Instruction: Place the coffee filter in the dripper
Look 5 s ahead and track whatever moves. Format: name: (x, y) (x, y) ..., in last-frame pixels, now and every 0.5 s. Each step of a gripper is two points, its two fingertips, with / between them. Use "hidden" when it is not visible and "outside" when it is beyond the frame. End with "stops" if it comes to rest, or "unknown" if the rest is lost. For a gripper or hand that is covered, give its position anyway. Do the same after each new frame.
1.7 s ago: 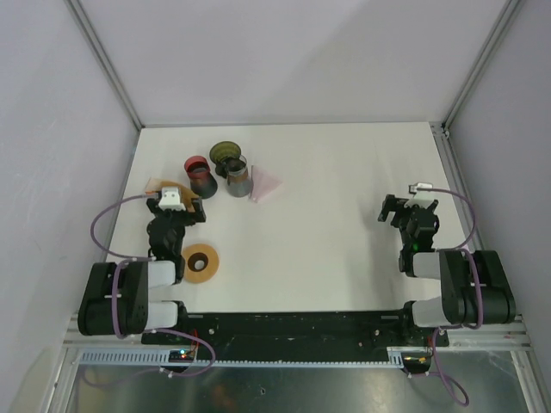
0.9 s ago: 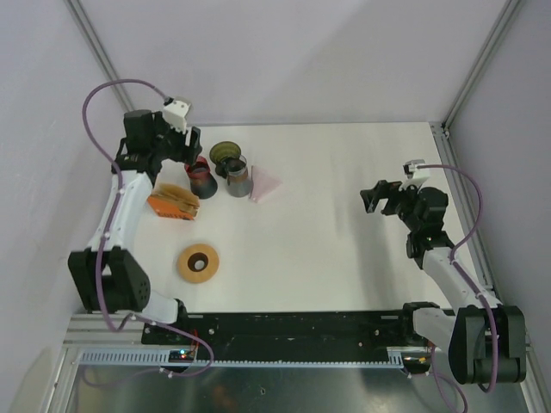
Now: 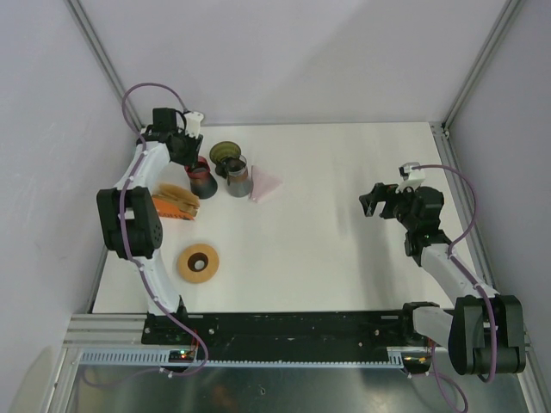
red-rimmed glass carafe: (201, 177) (204, 176) (223, 164) (261, 190) (279, 218) (279, 225) stops
robot's left gripper: (189, 160)/(196, 163) (194, 161)/(194, 161) (187, 140)/(187, 140) (264, 173)/(264, 173) (276, 208)/(276, 208) (271, 209)/(271, 209) (271, 206)/(274, 208) (258, 178)/(277, 193) (183, 202)/(208, 216) (175, 242)/(195, 254) (185, 251)/(198, 258)
robot's right gripper: (361, 196)/(386, 194) (361, 196)/(386, 194) (360, 196)/(386, 194) (357, 191)/(383, 188) (353, 193)/(379, 190) (353, 195)/(379, 192) (352, 195)/(378, 192) (351, 196)/(377, 192) stops

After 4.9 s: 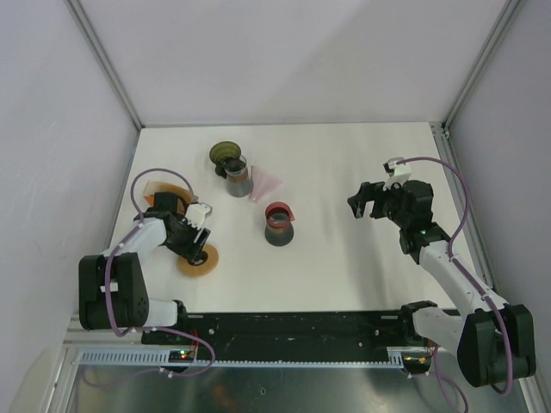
wooden dripper ring: (198, 260) (199, 260) (229, 225) (260, 200) (278, 207) (279, 211) stops
robot's left gripper: (182, 249)/(198, 258) (190, 253)/(195, 256) (200, 216)/(208, 220) (261, 185)/(267, 192) (270, 189)/(276, 197) (272, 197)/(277, 204) (270, 193)/(281, 208) (256, 174)/(272, 195) (221, 171)/(241, 189) (211, 173)/(232, 188) (213, 174)/(234, 189)
robot's right gripper: (349, 199)/(374, 194) (349, 199)/(374, 194) (347, 196)/(372, 190) (339, 195)/(365, 187) (336, 199)/(362, 192) (335, 200)/(360, 193) (331, 199)/(356, 191) (320, 156)/(342, 155) (284, 150)/(299, 154) (265, 160)/(273, 155) (265, 181)/(271, 175)

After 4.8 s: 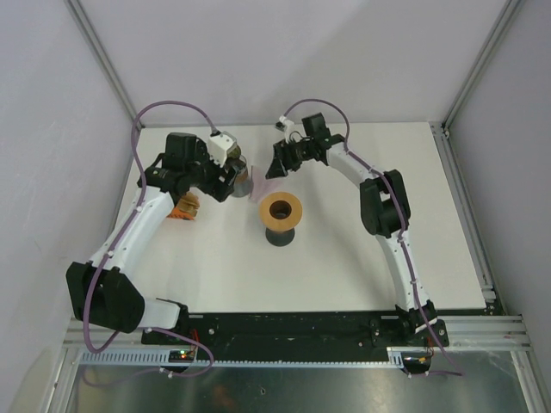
pink glass dripper cone: (263, 184) (267, 180) (283, 171) (280, 166) (277, 187) (279, 195) (278, 196) (276, 193) stops
robot's right gripper: (266, 177)/(274, 171) (265, 183)/(267, 182) (281, 174)/(281, 174) (282, 154)/(282, 154) (279, 204)/(279, 203) (286, 212)/(285, 211) (282, 214)/(282, 213) (279, 209)/(279, 209) (279, 208)/(279, 207) (279, 209)/(278, 208) (278, 218)/(274, 203)

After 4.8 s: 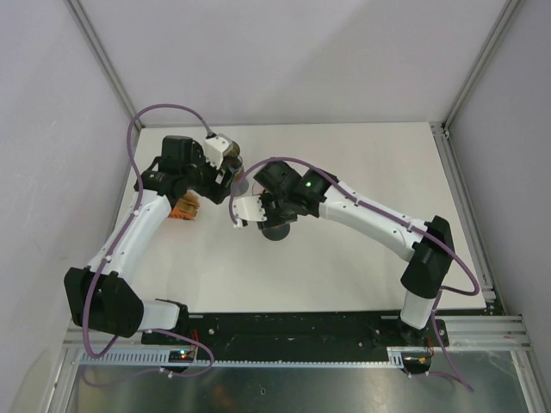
robot's left gripper: (208, 176)/(229, 191) (208, 176)/(230, 191) (212, 173)/(232, 188) (229, 168)/(244, 176) (245, 177)/(257, 184) (251, 182)/(258, 186) (255, 187)/(256, 188) (257, 184)/(257, 184) stops
robot's right gripper: (279, 217)/(276, 205) (273, 228)/(264, 202) (261, 182)/(274, 155) (285, 165)/(305, 158) (288, 179)/(303, 174) (290, 185)/(295, 184) (290, 185)/(291, 184) (290, 183)/(291, 183) (290, 180)/(290, 180) stops

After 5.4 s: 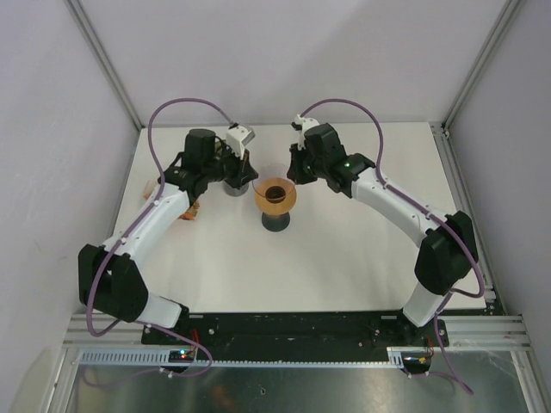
robot's left gripper: (258, 177)/(258, 177) (256, 178)/(258, 179) (258, 183)/(262, 186) (257, 178)/(266, 185) (251, 170)/(266, 181) (218, 151)/(241, 164) (198, 172)/(215, 193) (184, 184)/(191, 194) (173, 186)/(178, 193) (163, 178)/(171, 180) (161, 193)/(170, 191)
robot's right gripper: (288, 176)/(289, 176) (287, 177)/(288, 177) (280, 188)/(286, 186) (272, 185)/(284, 180) (271, 184)/(287, 177) (273, 172)/(292, 161) (307, 172)/(326, 161) (310, 185)/(328, 172) stops

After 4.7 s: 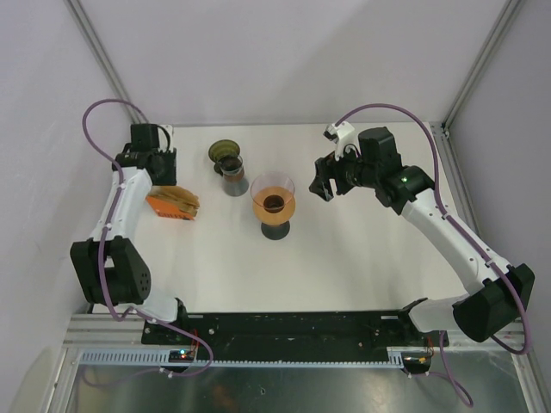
brown paper coffee filter: (178, 194) (178, 194) (180, 194) (181, 194) (181, 194) (181, 192) (180, 189) (183, 187) (187, 184) (192, 185) (209, 182)
robot's left gripper: (163, 181)/(172, 181) (160, 190)/(167, 188) (160, 193)/(165, 192) (162, 190)/(165, 190) (164, 190)/(164, 190) (164, 183)/(164, 183) (167, 177)/(167, 177) (174, 171)/(174, 171) (180, 172)/(180, 172) (182, 172)/(182, 172) (197, 176)/(198, 176)
robot's right gripper: (311, 188)/(328, 175) (310, 188)/(326, 175) (309, 189)/(326, 176) (308, 190)/(325, 177) (308, 191)/(324, 178) (306, 192)/(322, 179) (284, 190)/(301, 173) (210, 202)/(228, 181) (185, 197)/(202, 181) (197, 187)/(207, 179) (215, 174)/(215, 174)

